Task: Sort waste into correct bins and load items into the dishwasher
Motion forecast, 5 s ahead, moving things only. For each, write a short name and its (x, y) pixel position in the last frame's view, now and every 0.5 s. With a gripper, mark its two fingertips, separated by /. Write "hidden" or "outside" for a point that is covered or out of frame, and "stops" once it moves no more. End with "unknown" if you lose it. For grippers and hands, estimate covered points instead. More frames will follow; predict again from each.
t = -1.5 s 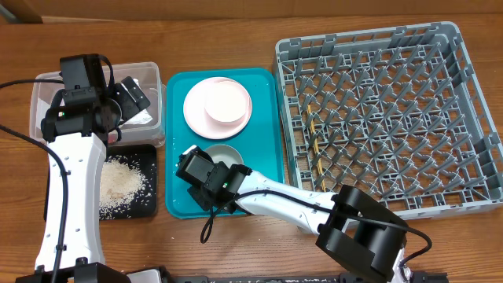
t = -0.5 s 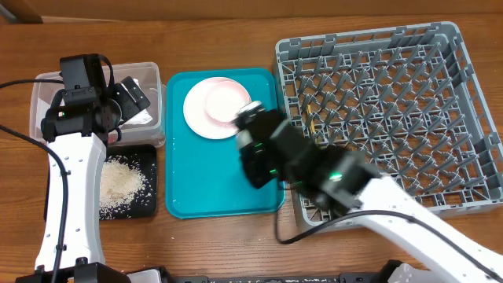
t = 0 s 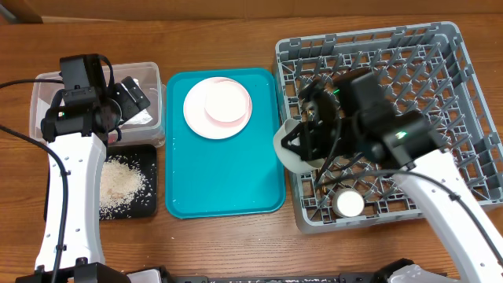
grey bowl: (297, 146) (313, 145) (329, 143) (339, 145) (340, 152) (341, 159) (345, 162) (352, 163) stops
robot's right gripper: (285, 143)/(285, 143) (313, 124)/(313, 124) (336, 134)/(336, 134) (345, 129)/(345, 130) (343, 137)/(343, 137) (344, 142)/(345, 144) (358, 138)/(361, 145) (361, 116)/(369, 123) (259, 115)/(275, 108) (211, 131)/(228, 117) (200, 124)/(216, 102)

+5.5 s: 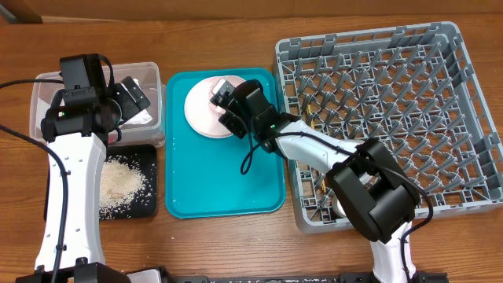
pink bowl: (231, 98) (234, 98) (225, 90) (245, 82) (314, 84) (347, 95) (336, 109) (328, 114) (325, 115) (327, 115) (332, 118)
robot's right gripper: (223, 115)/(234, 102) (226, 120)/(230, 114) (219, 113)/(219, 113) (228, 88)/(228, 88) (334, 75)/(334, 75) (353, 93)/(353, 93) (342, 105)/(342, 105) (331, 107)/(331, 107) (329, 107)/(329, 107) (333, 102)/(333, 102) (335, 101)/(341, 107)

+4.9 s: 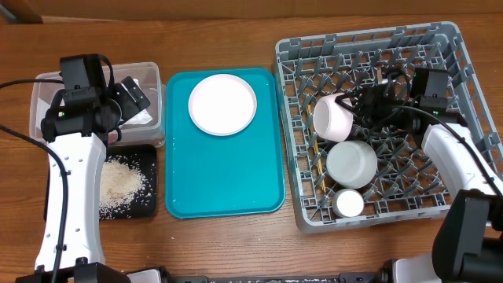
pink plate: (222, 105) (222, 105) (222, 105) (222, 105) (222, 105) (226, 106) (234, 111) (243, 116) (243, 105) (256, 65) (301, 79)
robot's right gripper: (336, 101)/(340, 105) (349, 95)/(355, 105) (323, 84)/(331, 91) (248, 114)/(266, 109) (199, 132)/(217, 112) (216, 139)/(230, 123) (220, 141)/(227, 134) (221, 138)/(221, 138) (214, 128)/(215, 128) (250, 69)/(250, 69) (301, 62)/(301, 62)

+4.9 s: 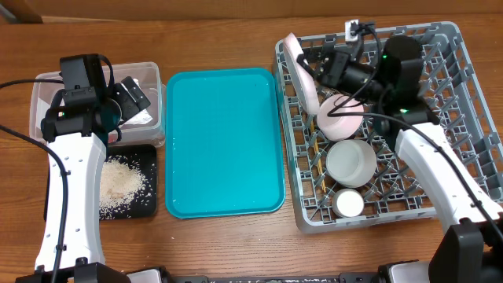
pink plate: (301, 74) (303, 100) (298, 123) (296, 123) hidden hidden hidden (318, 119) stops
robot's right gripper: (299, 59)/(300, 59) (301, 78)/(301, 79) (305, 72)/(316, 82) (304, 70)/(317, 75) (239, 128)/(260, 117) (268, 114)/(294, 106) (286, 120)/(311, 115) (287, 135)/(304, 131) (284, 138)/(293, 136) (282, 135)/(292, 132) (281, 131)/(290, 129)

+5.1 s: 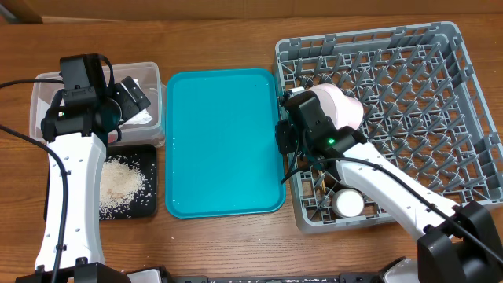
robot's right gripper: (281, 130)/(290, 128) (287, 136)/(296, 134) (288, 133)/(292, 133) (287, 130)/(291, 130) (286, 128)/(291, 127) (264, 106)/(300, 106) (265, 99)/(302, 98) (269, 107)/(306, 106) (323, 94)/(367, 98) (381, 140)/(415, 146) (378, 150)/(409, 156)

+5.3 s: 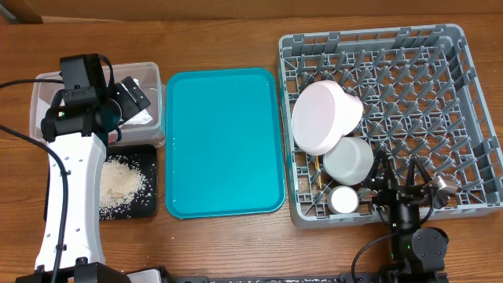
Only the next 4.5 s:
robot's left gripper: (103, 120)/(137, 95) (103, 120)/(137, 95) (103, 120)/(137, 95) (103, 120)/(137, 95) (100, 119)/(135, 93) (81, 134)/(120, 106) (124, 198)/(159, 178) (128, 163)/(161, 153) (133, 171)/(170, 163) (133, 169)/(173, 164)
robot's right gripper: (380, 152)/(413, 159) (370, 157)/(407, 160) stops

